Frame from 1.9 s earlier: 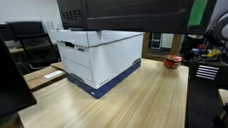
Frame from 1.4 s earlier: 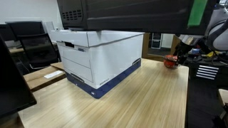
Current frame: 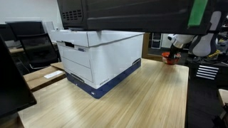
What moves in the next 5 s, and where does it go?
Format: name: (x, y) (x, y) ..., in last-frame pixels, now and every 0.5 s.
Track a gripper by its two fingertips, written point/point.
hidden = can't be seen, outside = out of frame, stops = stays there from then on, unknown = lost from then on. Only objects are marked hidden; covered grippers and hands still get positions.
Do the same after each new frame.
red instant noodle bowl: (171, 58) (172, 59) (173, 59) (173, 61) (173, 63) (170, 57) (166, 50) (164, 47) (163, 43) (163, 40) hidden
robot gripper: (169, 60)/(171, 57) (171, 60)/(172, 57) (172, 60)/(173, 57) (173, 61)/(174, 58) (175, 62)/(175, 59) (173, 57)/(172, 55) (168, 49)/(167, 47) (166, 47)/(165, 45) (165, 42)/(164, 40) (164, 33)/(163, 30) (160, 22)/(159, 20)

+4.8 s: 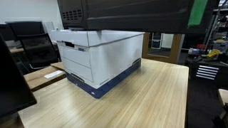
robot gripper: (162, 26)/(161, 23) (157, 17)/(156, 15) (152, 12)/(151, 10) (147, 8)/(146, 6) (141, 6)/(140, 4) (134, 6)/(133, 4) (129, 6)/(128, 4) (123, 6)/(122, 4) (119, 7)/(118, 4) (115, 7)/(114, 5) (113, 8)/(112, 6)

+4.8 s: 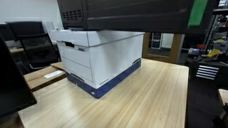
robot gripper: (113, 8)/(112, 6) (112, 9)/(111, 7) (111, 10)/(110, 7) (110, 10)/(112, 7) (110, 10)/(113, 6) (110, 10)/(115, 5) (114, 8)/(119, 3) (120, 6)/(125, 2) outside outside outside

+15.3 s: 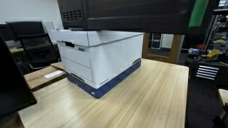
black microwave door with green tape: (148, 12) (147, 11) (141, 10) (129, 9) (119, 8) (117, 8) stops

